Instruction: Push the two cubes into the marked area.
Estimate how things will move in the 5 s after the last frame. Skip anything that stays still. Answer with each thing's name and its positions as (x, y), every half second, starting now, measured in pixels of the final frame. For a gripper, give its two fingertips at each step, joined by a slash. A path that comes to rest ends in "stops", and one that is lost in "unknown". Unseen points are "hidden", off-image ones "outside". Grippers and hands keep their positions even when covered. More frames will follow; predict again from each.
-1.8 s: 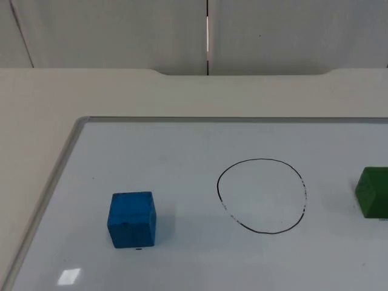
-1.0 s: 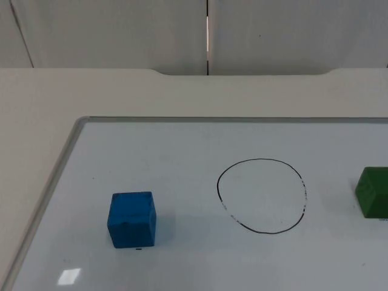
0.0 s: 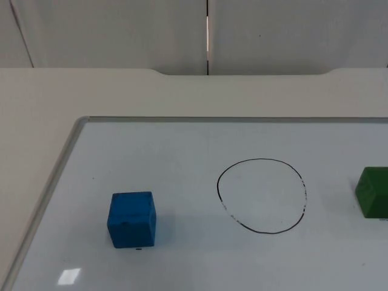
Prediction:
blue cube: (132, 219) (132, 219) (132, 219) (132, 219) (132, 219) (132, 219) (132, 219) (136, 220) (143, 220) (147, 218) (156, 217)
robot's left gripper: outside outside (31, 215)/(32, 215) (67, 238)/(67, 238) (80, 241)/(80, 241) (82, 237)/(82, 237) (82, 227)/(82, 227) (103, 231)/(103, 231) (119, 234)/(119, 234) (118, 228)/(118, 228) (129, 223)/(129, 223)

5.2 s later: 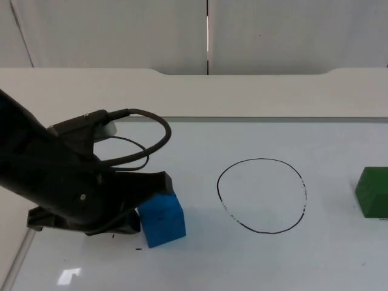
blue cube: (161, 218) (162, 218) (164, 218) (177, 213) (189, 209) (199, 206) (207, 204) (217, 202) (229, 196) (237, 193) (242, 192)
robot's left gripper: (136, 225)/(136, 225) (137, 232)/(137, 232) (142, 240)/(142, 240) (155, 227)/(155, 227) (173, 223)/(173, 223) (173, 219)/(173, 219) (183, 209)/(183, 209) (194, 217)/(194, 217) (211, 207)/(211, 207) (218, 199)/(218, 199) (226, 203)/(226, 203)

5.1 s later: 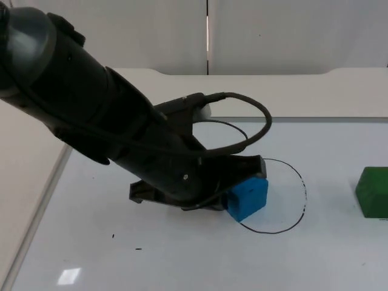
robot's left gripper: (225, 202)/(225, 202) (223, 190)/(223, 190) (227, 190)/(227, 190) (220, 185)/(220, 185) (134, 136)/(134, 136) (40, 42)/(40, 42) outside outside outside outside outside

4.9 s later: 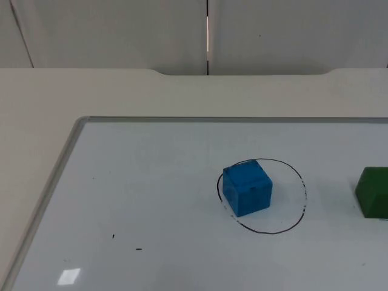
green cube: (380, 192) (380, 192) (380, 192) (380, 192) (380, 192) (380, 192) (380, 192) (378, 192) (372, 192) (367, 192) (366, 191)

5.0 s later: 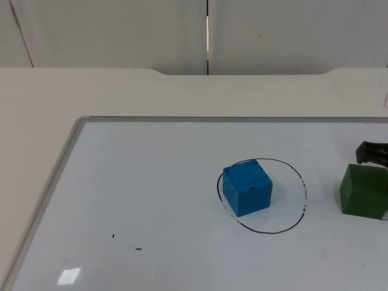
green cube: (366, 191) (348, 187) (347, 187) (340, 186) (328, 183) (318, 179) (314, 177) (308, 176) (300, 175) (295, 174) (288, 174)
robot's right gripper: outside (387, 195)/(387, 195) (387, 196)/(387, 196) (380, 196)/(380, 196) (362, 205)/(362, 205) (353, 194)/(354, 194) (351, 188)/(351, 188) (342, 180)/(342, 180) (335, 170)/(336, 170) (332, 163)/(332, 163) (320, 171)/(320, 171)

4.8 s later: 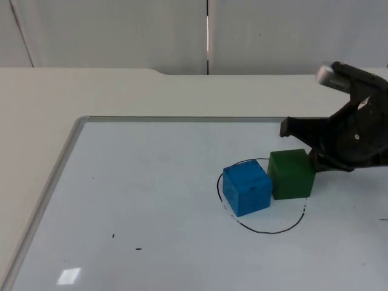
green cube: (291, 174) (283, 175) (278, 174) stops
robot's right gripper: (326, 168)/(326, 168) (317, 165)/(318, 165) (311, 160)/(311, 160) (373, 88)/(373, 88) outside outside outside outside outside outside outside

